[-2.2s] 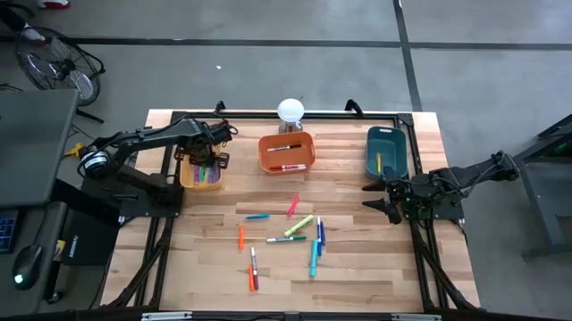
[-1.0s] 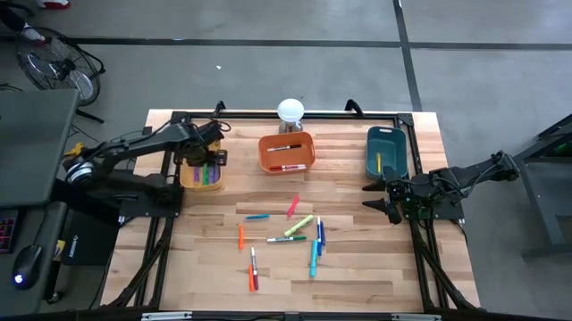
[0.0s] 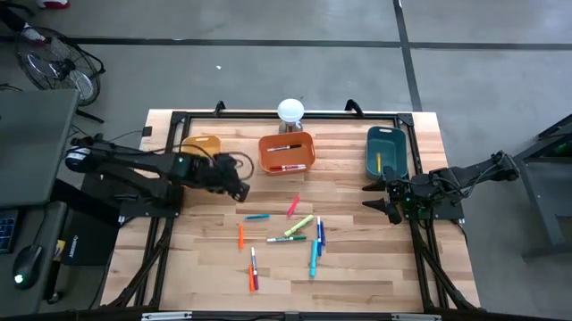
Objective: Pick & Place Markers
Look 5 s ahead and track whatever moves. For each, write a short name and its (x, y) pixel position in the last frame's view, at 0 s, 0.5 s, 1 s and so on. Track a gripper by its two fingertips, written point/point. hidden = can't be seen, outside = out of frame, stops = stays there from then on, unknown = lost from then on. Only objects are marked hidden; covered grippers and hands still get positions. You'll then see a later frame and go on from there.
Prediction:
orange marker: (251, 277) (251, 277) (251, 277) (251, 277) (251, 277) (251, 277) (251, 277) (252, 282) (241, 286) (227, 287) (224, 288)
robot's left gripper: (238, 183)/(243, 186) (237, 222)/(244, 223) (245, 234)/(252, 236) (251, 250)/(258, 252) (249, 257)/(257, 258) (247, 256)/(255, 258) (248, 257)/(256, 258) (251, 264)/(258, 264) (253, 264)/(257, 265) (256, 263)/(257, 263) (259, 255)/(260, 255)

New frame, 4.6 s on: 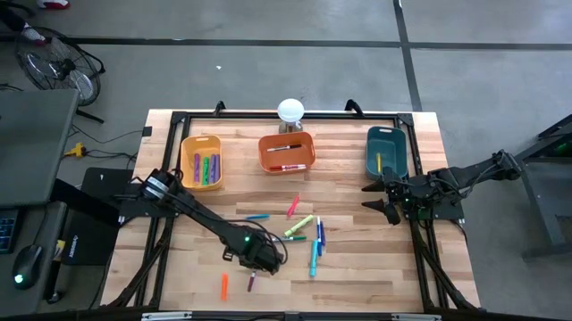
white marker with maroon cap: (255, 270) (261, 260) (248, 255) (235, 249) (234, 247) (234, 247) (235, 248) (235, 248) (234, 247) (234, 247) hidden
robot's left gripper: (257, 262)/(257, 262) (261, 255)/(262, 255) (271, 241)/(271, 241) (271, 232)/(271, 232) (260, 232)/(261, 233) (248, 236)/(259, 242) (227, 247)/(238, 253) (226, 252)/(235, 259) stops

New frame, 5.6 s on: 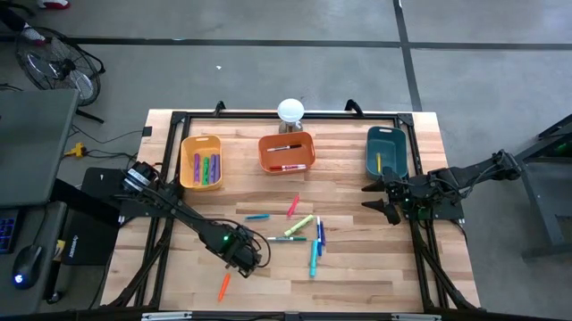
white marker with maroon cap: hidden hidden hidden hidden hidden (282, 168) (282, 159) (284, 154) (286, 157) stops
robot's left gripper: (235, 255)/(236, 256) (236, 255)/(237, 256) (241, 255)/(242, 256) (250, 250)/(251, 251) (271, 214)/(272, 215) (279, 176)/(280, 177) (275, 160)/(275, 162) (277, 155)/(277, 157) stops

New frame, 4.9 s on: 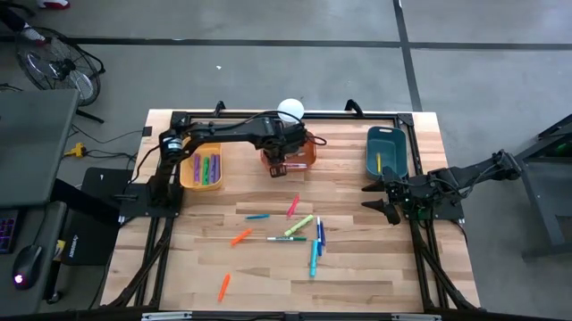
robot's left gripper: (277, 154)/(277, 157) (269, 159)/(272, 168) (243, 180)/(247, 189) (226, 203)/(231, 212) (233, 220)/(238, 228) (220, 253)/(229, 258) (208, 281)/(217, 284) (218, 291)/(228, 294) (216, 289)/(226, 293) (221, 290)/(225, 292) (224, 288)/(225, 289)
robot's right gripper: (362, 204)/(362, 191) (362, 204)/(362, 191) (362, 204)/(362, 191) (361, 205)/(361, 192) (361, 205)/(361, 192) (361, 205)/(361, 191) (361, 207)/(358, 194) (362, 204)/(358, 192) (368, 215)/(360, 203) stops

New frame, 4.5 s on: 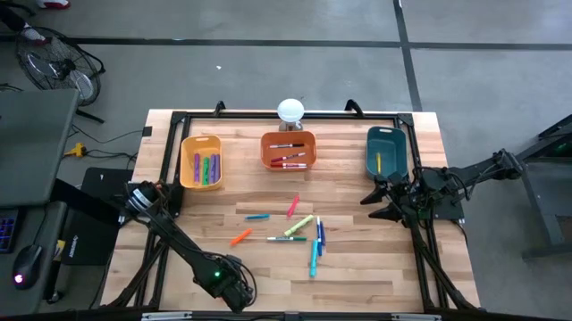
orange marker: hidden hidden hidden hidden hidden (330, 191) (336, 185) stops
robot's left gripper: (221, 290)/(225, 292) (224, 288)/(225, 289) (226, 280)/(228, 281) (253, 254)/(254, 255) (302, 209)/(303, 211) (332, 190)/(333, 192) (337, 185)/(338, 187) stops
robot's right gripper: (369, 216)/(361, 205) (368, 216)/(361, 205) (368, 216)/(361, 205) (366, 214)/(359, 202) (356, 210)/(351, 197) (348, 194)/(344, 180) (341, 189)/(337, 175) (330, 194)/(325, 179) (330, 195)/(326, 182) (336, 188)/(335, 184) (336, 187)/(336, 185)

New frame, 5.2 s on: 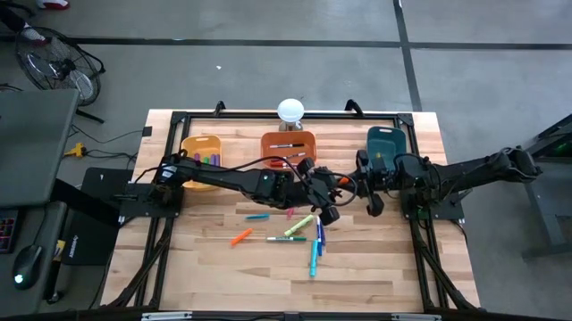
orange marker: (340, 184) (341, 166) (360, 146) (375, 140) (379, 151) (380, 160) (379, 163) stops
robot's left gripper: (336, 180)/(341, 190) (306, 164)/(313, 175) (279, 145)/(286, 154) (264, 147)/(270, 157) (238, 160)/(244, 168) (234, 163)/(239, 172) (234, 167)/(239, 176) (231, 172)/(236, 180) (233, 175)/(238, 182) (236, 177)/(242, 184) (237, 178)/(243, 185)
robot's right gripper: (336, 185)/(335, 183) (334, 169)/(334, 167) (356, 136)/(358, 135) (377, 131)/(379, 131) (376, 149)/(378, 148) (379, 157)/(382, 157) (376, 158)/(382, 158) (369, 151)/(373, 149) (347, 178)/(345, 172) (339, 226)/(333, 221) (331, 246)/(323, 241)

